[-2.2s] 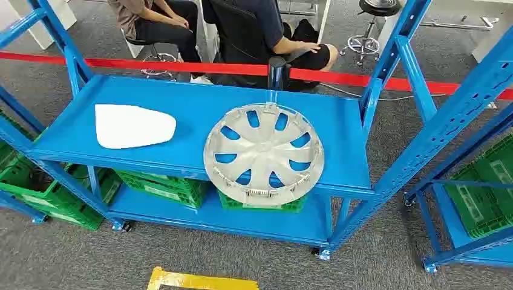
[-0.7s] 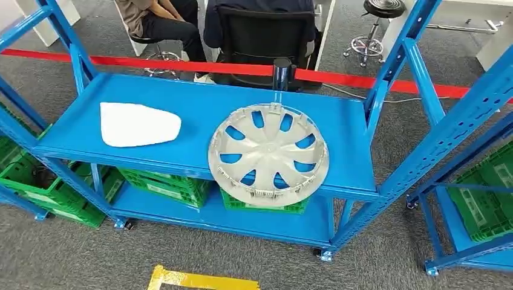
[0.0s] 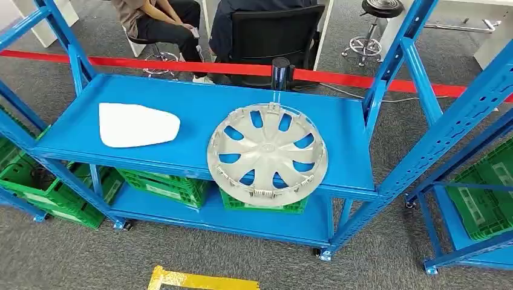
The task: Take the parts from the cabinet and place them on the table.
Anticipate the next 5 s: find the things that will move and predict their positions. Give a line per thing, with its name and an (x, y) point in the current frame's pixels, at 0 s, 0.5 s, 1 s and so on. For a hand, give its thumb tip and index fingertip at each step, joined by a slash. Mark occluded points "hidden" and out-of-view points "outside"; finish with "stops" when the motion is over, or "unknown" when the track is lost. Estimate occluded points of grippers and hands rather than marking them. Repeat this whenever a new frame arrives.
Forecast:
right robot hand: outside (398, 235)/(463, 213) (366, 228)/(412, 191) (334, 220)/(362, 168) (338, 216)/(358, 157) (338, 207)/(354, 149) (330, 187)/(345, 135) (314, 186)/(329, 136) (295, 193)/(305, 145) (277, 201)/(281, 157) (272, 207)/(273, 166)

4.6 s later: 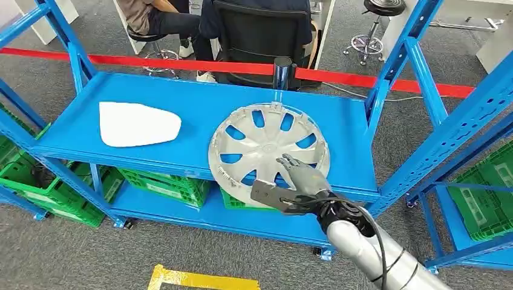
silver hubcap: (269, 155) (269, 155) (269, 155) (270, 155) (275, 153) (282, 150) (287, 141) (300, 128) (325, 119) (344, 124) (355, 140)
right robot hand: (274, 203)/(277, 159) (271, 207)/(273, 167) (275, 202)/(277, 168) (280, 196)/(282, 169) (287, 188)/(289, 170) (292, 183)/(295, 171) (298, 170)/(303, 160) (328, 149)/(340, 144) (361, 147)/(380, 143) (379, 163)/(400, 157) (391, 186)/(413, 179)

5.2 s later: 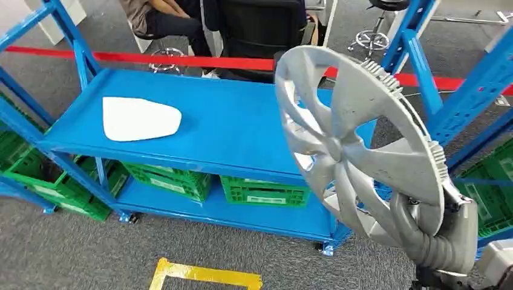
silver hubcap: (360, 147) (355, 147) (355, 146) (353, 149) (352, 148) (342, 148) (346, 151) (338, 149) (342, 151) (345, 154) (345, 156)
right robot hand: (396, 195)/(418, 188) (391, 194)/(414, 190) (392, 191)/(415, 188) (390, 191)/(412, 188) (388, 190)/(411, 186) (378, 186)/(400, 182) (383, 190)/(406, 186) (375, 186)/(398, 182) (379, 189)/(402, 185) (382, 192)/(405, 189) (382, 193)/(405, 190)

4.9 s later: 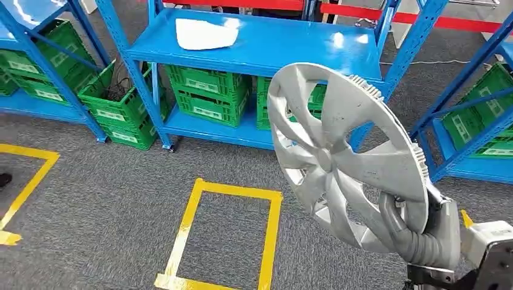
silver hubcap: (347, 157) (335, 153) (345, 158) (333, 155) (330, 157) (328, 158) (324, 163) (318, 167) (309, 175) (294, 178) (299, 177)
right robot hand: (385, 195)/(407, 191) (373, 187)/(395, 184) (382, 195)/(404, 191) (371, 190)/(394, 186) (369, 190)/(391, 187) (366, 191)/(388, 187) (361, 192)/(383, 188) (355, 194)/(377, 189) (347, 199)/(369, 193) (332, 197)/(354, 190) (336, 198)/(358, 191)

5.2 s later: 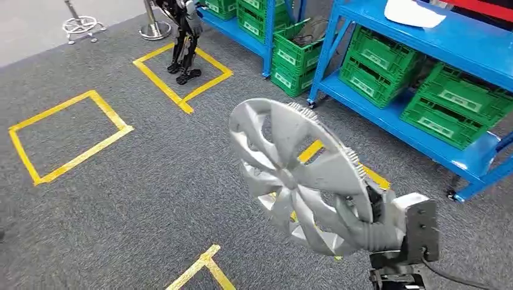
silver hubcap: (301, 177) (326, 164) (350, 151) (356, 146) (356, 148) (369, 140) (397, 131) (374, 127) (371, 134) (350, 134) (331, 134)
right robot hand: (338, 198)/(360, 191) (361, 190)/(383, 186) (383, 182)/(406, 180) (390, 179)/(412, 178) (388, 182)/(411, 180) (401, 174)/(423, 173) (429, 163)/(451, 163) (402, 157)/(424, 155) (399, 161)/(420, 159) (374, 153)/(396, 150) (354, 148)/(374, 145)

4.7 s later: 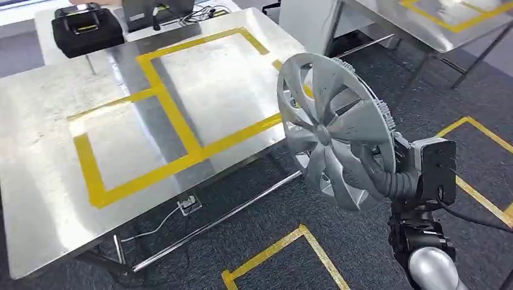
silver hubcap: (337, 132) (327, 135) (317, 137) (334, 123) (351, 108) (355, 103) (351, 105) (346, 106) (344, 107) (342, 107) (335, 107)
right robot hand: (360, 147)/(381, 144) (349, 149)/(370, 145) (339, 150)/(359, 146) (357, 142)/(377, 139) (374, 134)/(395, 133) (379, 131)/(400, 130) (374, 131)/(395, 130) (370, 131)/(390, 130) (367, 132)/(388, 130) (365, 133)/(386, 130) (358, 131)/(378, 129)

